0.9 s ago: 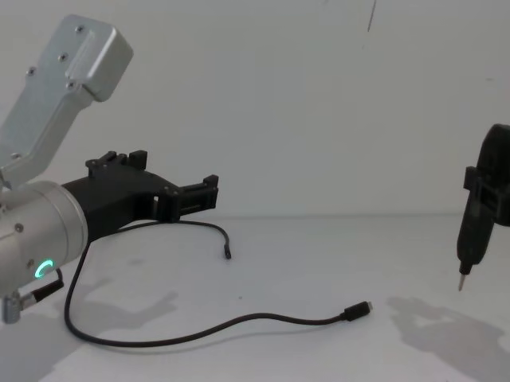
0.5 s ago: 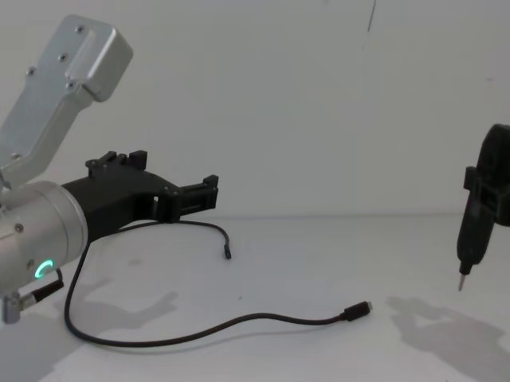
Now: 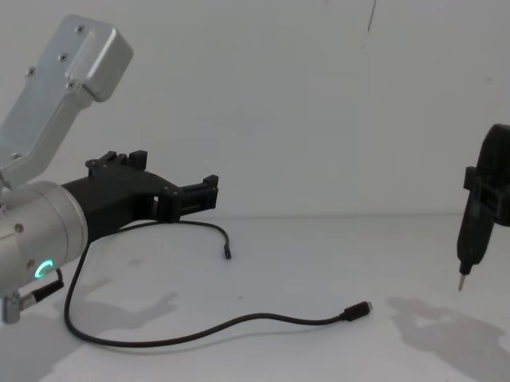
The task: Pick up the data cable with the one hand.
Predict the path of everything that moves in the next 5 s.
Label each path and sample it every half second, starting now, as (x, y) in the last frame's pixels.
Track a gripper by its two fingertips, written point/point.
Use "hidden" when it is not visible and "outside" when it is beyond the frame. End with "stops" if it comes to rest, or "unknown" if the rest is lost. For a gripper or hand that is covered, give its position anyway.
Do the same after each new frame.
left gripper: (140, 158)/(212, 182) (140, 158)/(212, 182) (161, 172)/(229, 203) (160, 193)/(214, 234) (165, 201)/(207, 240) (182, 228)/(217, 267) (192, 247)/(228, 290) (204, 260)/(240, 304) (216, 270)/(253, 314) (227, 279)/(265, 325) (235, 288)/(262, 320)

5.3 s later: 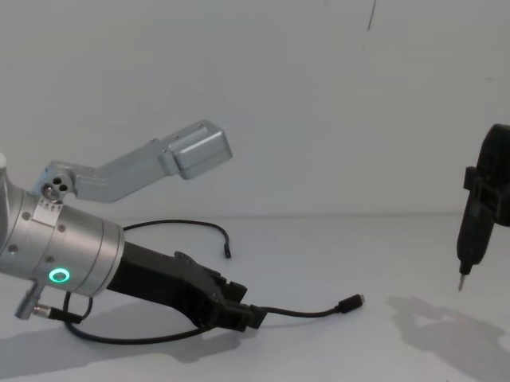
black data cable: (191, 294) (194, 283) (197, 272) (202, 248) (205, 226) (206, 219) (206, 217) stops
black tester pen: (483, 203) (481, 181) (479, 159) (473, 107) (460, 54) (448, 36) (442, 36) (437, 35) (432, 37) (428, 41) (427, 43)
left gripper: (240, 294)/(260, 317) (247, 281)/(260, 298) (254, 269)/(260, 280) (257, 233)/(260, 240) (254, 197)/(257, 204) (252, 185)/(255, 193) (251, 182)/(254, 190) stops
right gripper: (469, 178)/(494, 185) (468, 157)/(492, 164) (466, 136)/(491, 143) (463, 82)/(488, 91) (455, 25)/(479, 36) (444, 7)/(468, 19) (438, 7)/(461, 18) (433, 6)/(454, 18) (428, 9)/(449, 20) (424, 13)/(445, 24) (423, 14)/(445, 26)

